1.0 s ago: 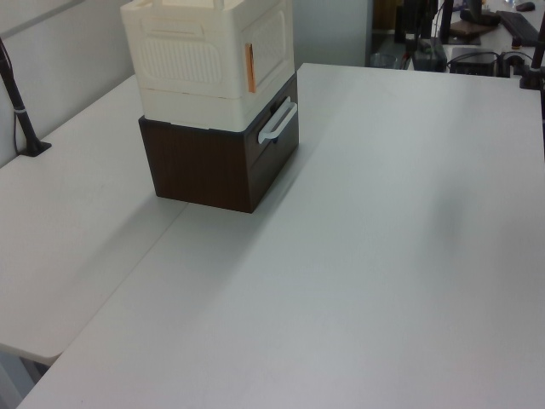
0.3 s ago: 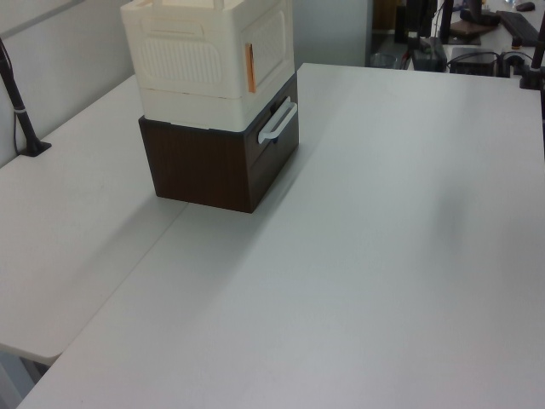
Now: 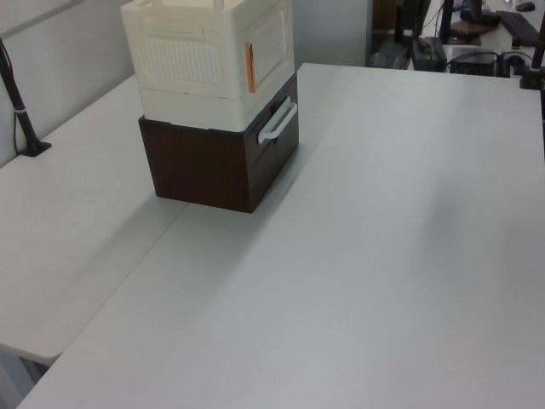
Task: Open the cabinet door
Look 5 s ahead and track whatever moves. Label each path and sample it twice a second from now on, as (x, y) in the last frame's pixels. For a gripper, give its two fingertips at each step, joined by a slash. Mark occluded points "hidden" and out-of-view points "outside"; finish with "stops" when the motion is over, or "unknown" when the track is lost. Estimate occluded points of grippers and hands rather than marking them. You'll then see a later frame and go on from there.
cream cabinet door with orange handle: (267, 49) (267, 49) (267, 49) (267, 49) (265, 49) (266, 49) (279, 48) (305, 46) (327, 43) (336, 39) (338, 38)
gripper: (416, 33)/(407, 45) (342, 41)/(334, 54) (295, 37)/(284, 51) (259, 50)/(245, 62) (249, 54)/(243, 59) (247, 56)/(244, 58) (275, 56)/(273, 58) (348, 51)/(341, 59) (424, 28)/(415, 40) (442, 19)/(434, 32) unknown

